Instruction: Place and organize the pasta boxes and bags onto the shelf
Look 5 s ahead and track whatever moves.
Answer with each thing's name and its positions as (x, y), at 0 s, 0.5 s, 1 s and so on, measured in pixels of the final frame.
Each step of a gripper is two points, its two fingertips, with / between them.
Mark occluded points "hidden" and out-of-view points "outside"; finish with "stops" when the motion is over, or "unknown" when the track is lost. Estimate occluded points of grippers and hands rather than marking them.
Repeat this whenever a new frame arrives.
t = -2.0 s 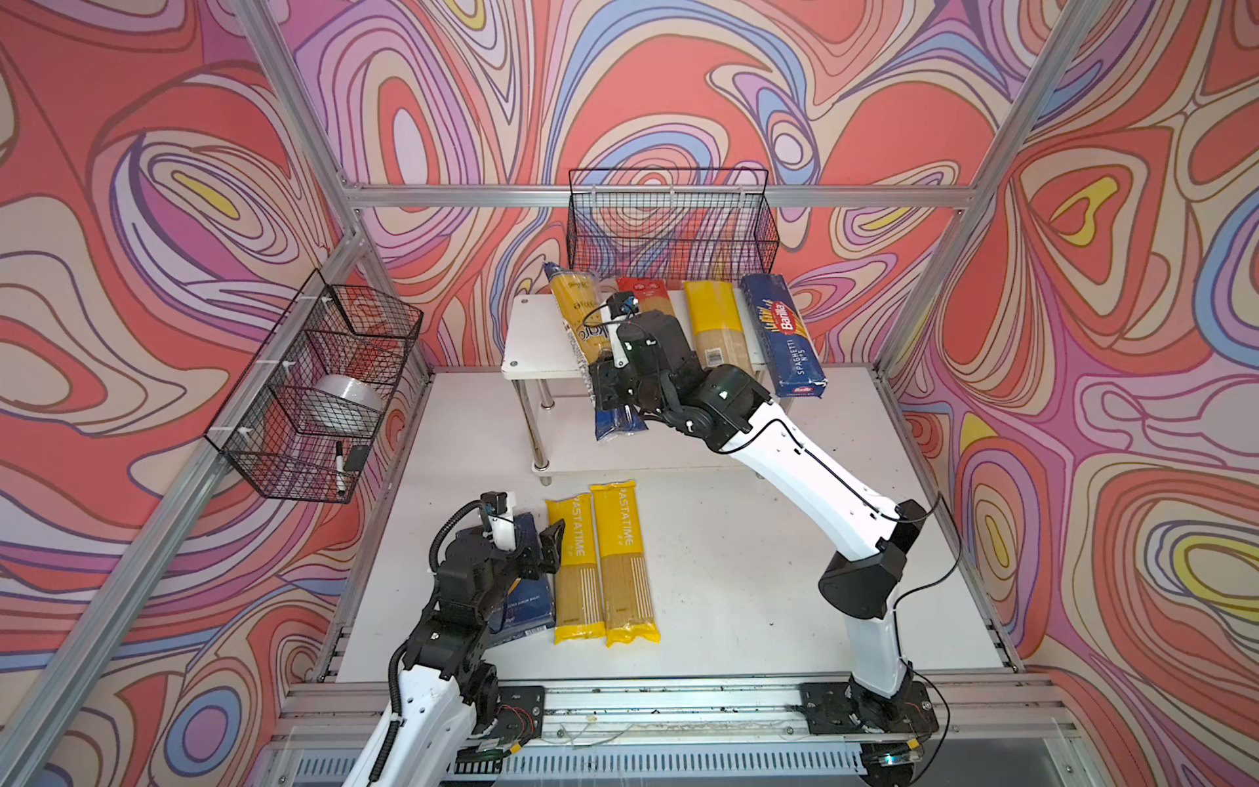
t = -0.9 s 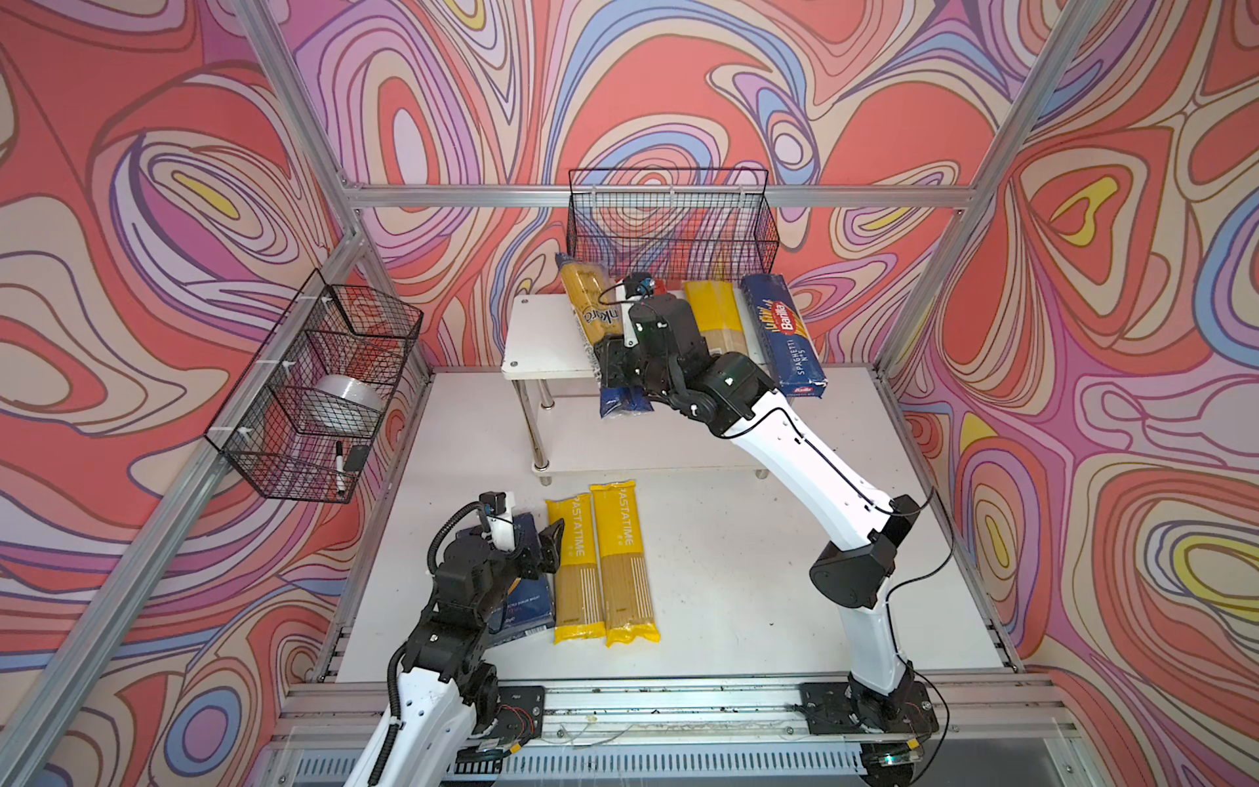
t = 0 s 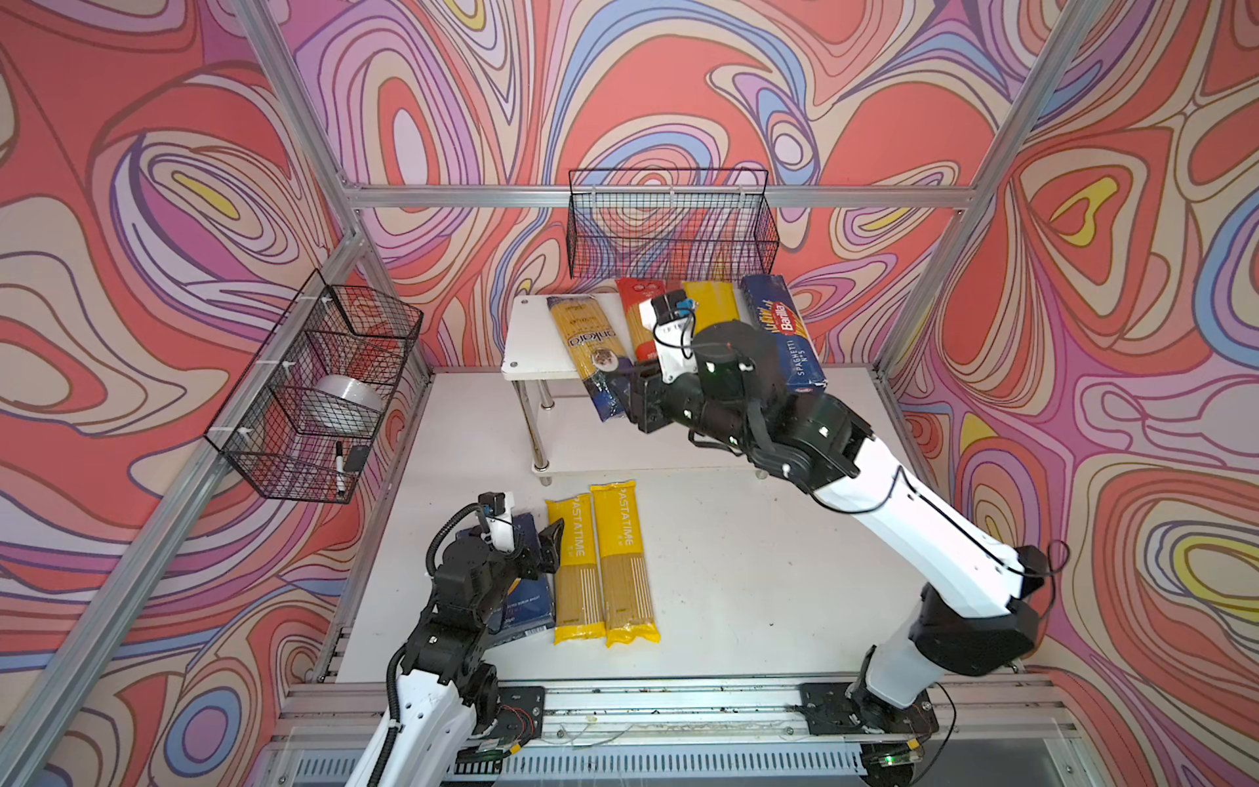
robot's right gripper: (608, 377)/(632, 368) (641, 482)/(655, 473) (644, 455)/(644, 455) (626, 427)/(626, 427) (598, 408)/(598, 408) (591, 427)/(605, 420) (622, 459)/(641, 446) (652, 521)/(672, 506) (658, 559)/(690, 547) (647, 565)/(682, 555) (632, 563)/(668, 554)

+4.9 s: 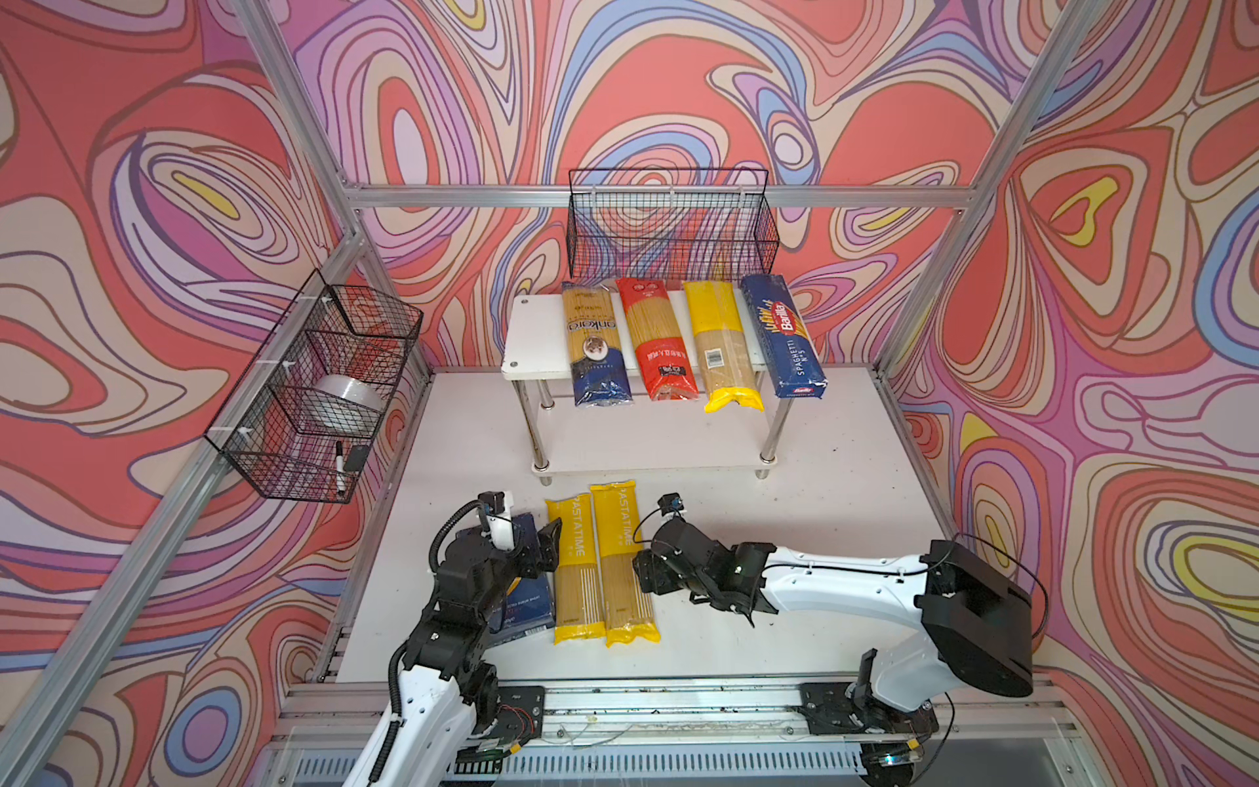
robot's right gripper: (634, 564)/(670, 554) (618, 565)/(657, 556) (609, 586)/(652, 572) (644, 590)/(687, 575) (634, 586)/(676, 564) (631, 590)/(672, 567) (626, 593)/(665, 570) (626, 591)/(662, 571) (630, 587)/(650, 577) (635, 583)/(648, 578) (646, 585)/(656, 581)

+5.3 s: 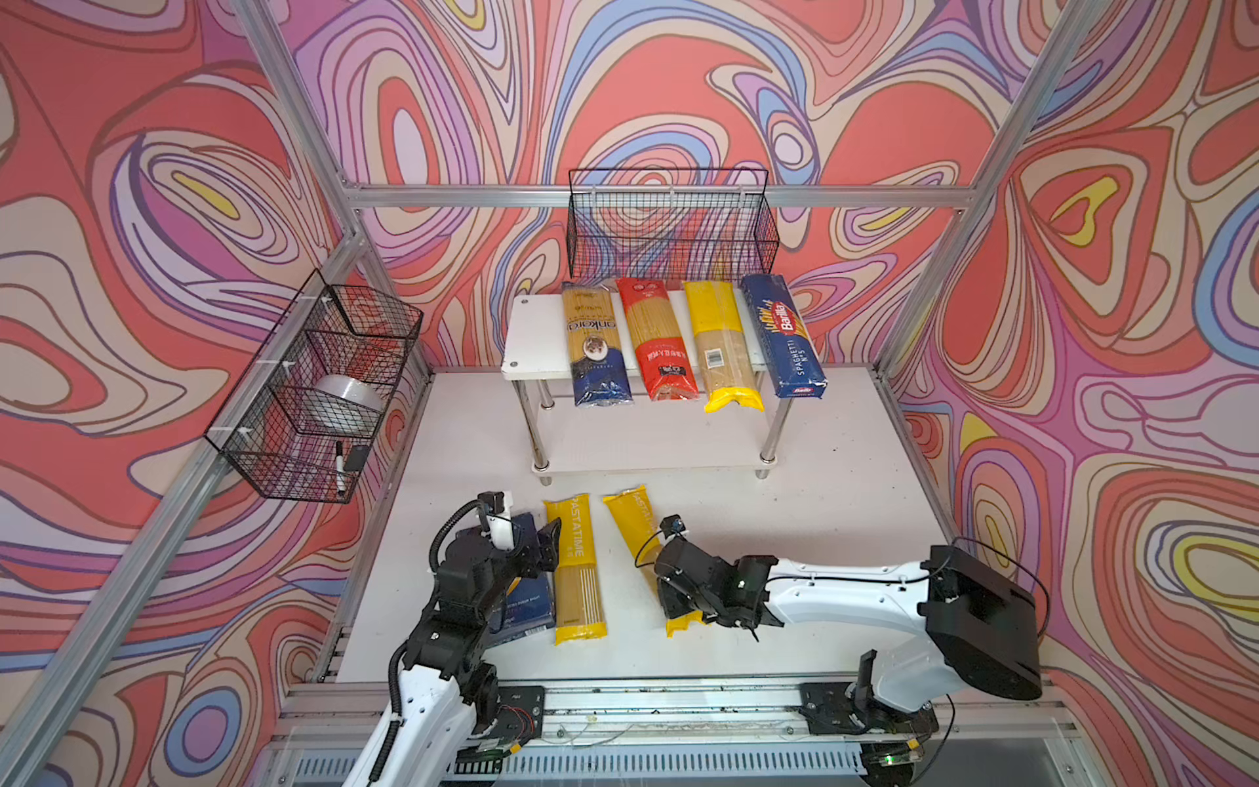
yellow spaghetti bag: (657, 559) (683, 542) (710, 522) (734, 502) (742, 482) (745, 464) (744, 449) stops
robot's right gripper: (660, 585)/(669, 581) (690, 569)/(698, 566) (713, 549)/(721, 547) (736, 529)/(744, 528) (742, 508)/(750, 508) (743, 490)/(751, 490) (743, 472)/(751, 473) (737, 464)/(754, 466) (731, 451)/(756, 453) (751, 496)/(774, 501) (738, 532)/(758, 540)

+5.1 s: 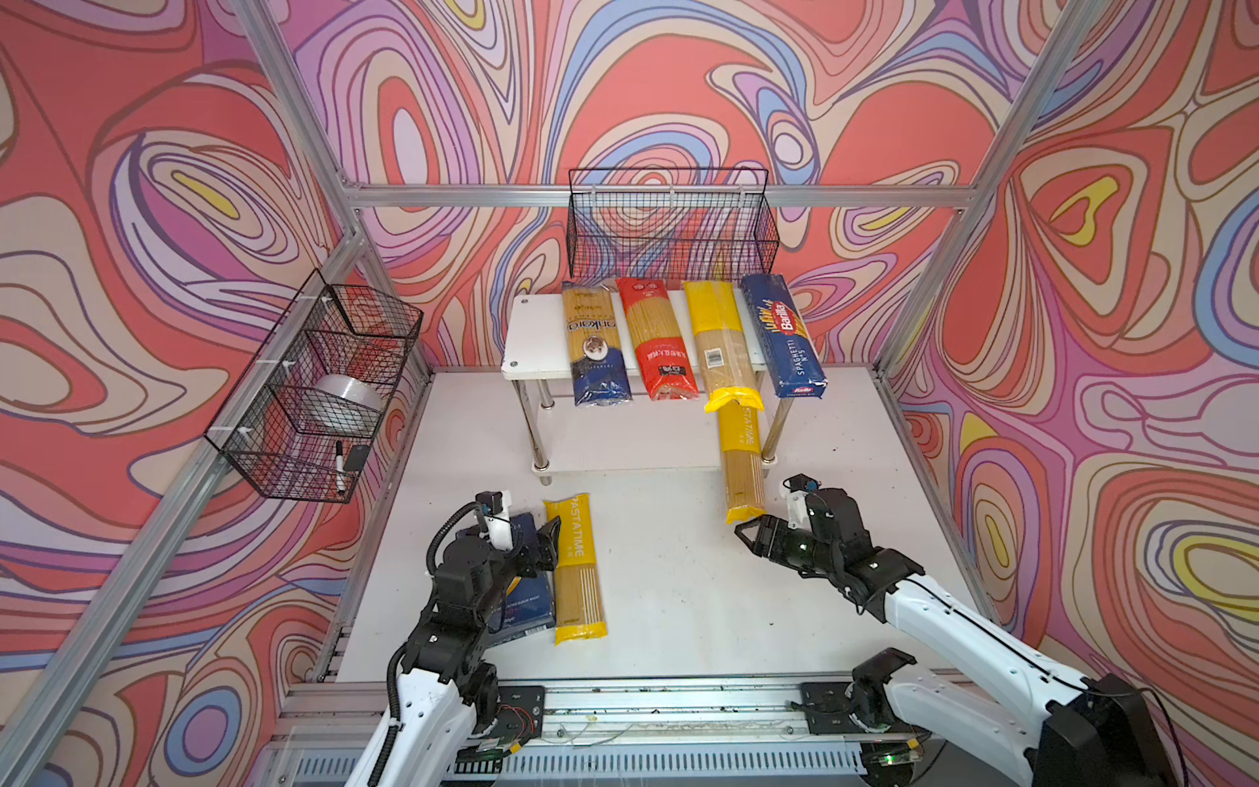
robot's left gripper: (509, 516)/(558, 520) (508, 515)/(558, 519) (509, 516)/(558, 519) (509, 517)/(558, 520) (509, 516)/(558, 520) (509, 516)/(558, 519) (508, 515)/(557, 518) (507, 515)/(557, 518) (497, 527)/(547, 523) (475, 539)/(528, 527) (484, 535)/(537, 528)
robot's right gripper: (737, 530)/(757, 538) (727, 514)/(745, 523) (723, 510)/(741, 520) (717, 499)/(736, 509) (713, 494)/(734, 503) (724, 491)/(747, 499) (730, 491)/(755, 498) (750, 491)/(776, 497) (721, 532)/(745, 531) (617, 578)/(652, 561) (567, 596)/(607, 577)

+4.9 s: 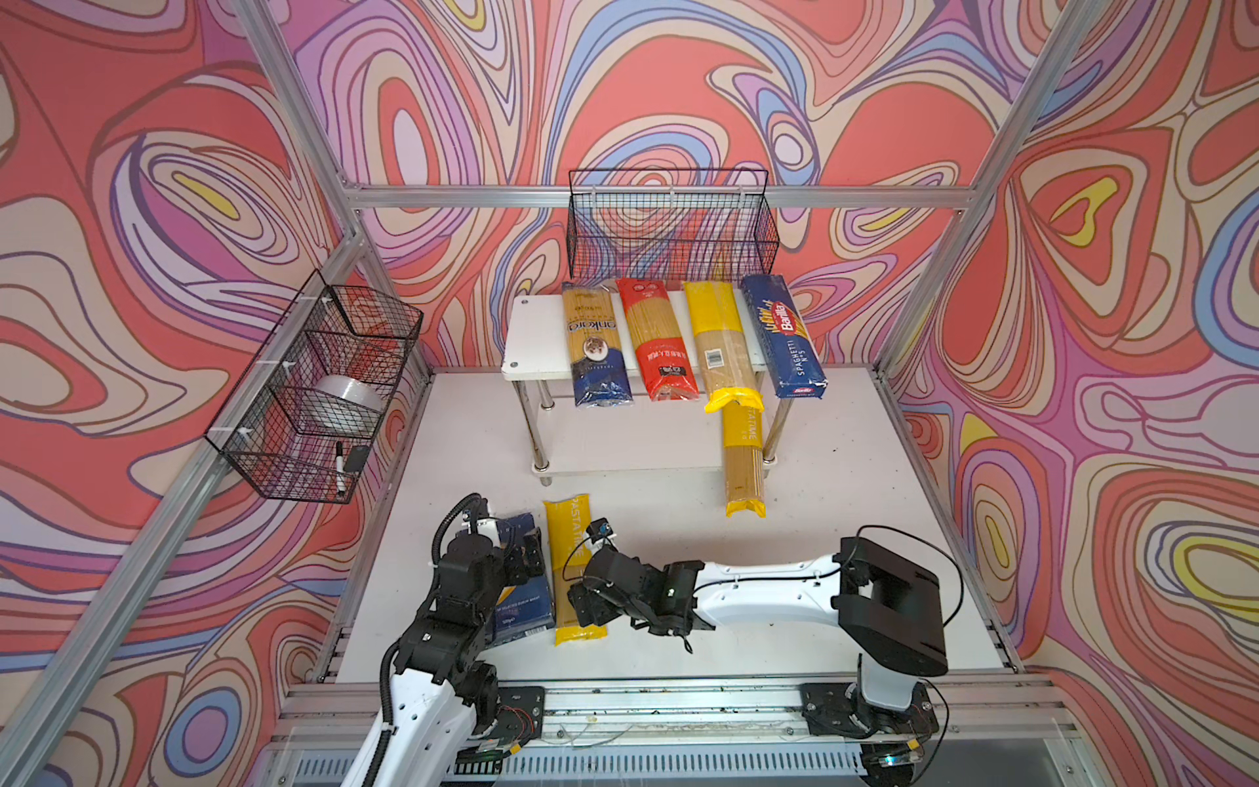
yellow spaghetti bag: (576, 567) (576, 567) (578, 567) (587, 566) (594, 565) (594, 565) (594, 565) (591, 565) (594, 567) (612, 569) (633, 569)
robot's right gripper: (570, 596)/(609, 577) (558, 597)/(599, 577) (570, 599)/(612, 578) (602, 602)/(640, 575) (593, 606)/(629, 573) (591, 610)/(626, 577) (590, 605)/(620, 578) (594, 599)/(613, 584) (595, 597)/(612, 586) (615, 595)/(629, 587) (643, 578)/(656, 573)

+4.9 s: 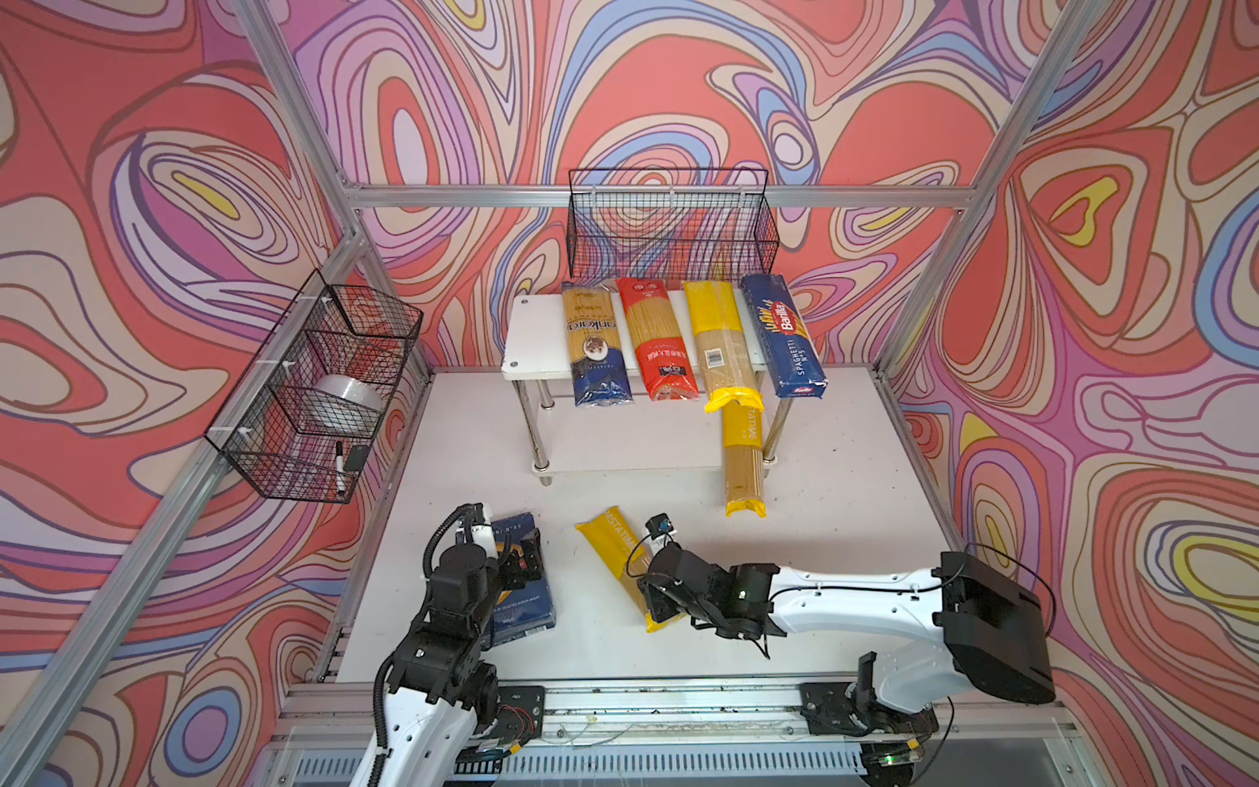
yellow spaghetti bag: (633, 569) (632, 570) (632, 571) (632, 570) (632, 569) (637, 570) (652, 566) (669, 539) (679, 513) (688, 487) (692, 472)
robot's right gripper: (639, 582)/(653, 576) (637, 584)/(652, 576) (616, 597)/(655, 570) (616, 594)/(654, 569) (626, 584)/(644, 573) (632, 584)/(647, 577) (648, 580)/(661, 574) (661, 550)/(673, 546) (680, 522)/(692, 520) (687, 497)/(699, 496) (685, 477)/(696, 477)

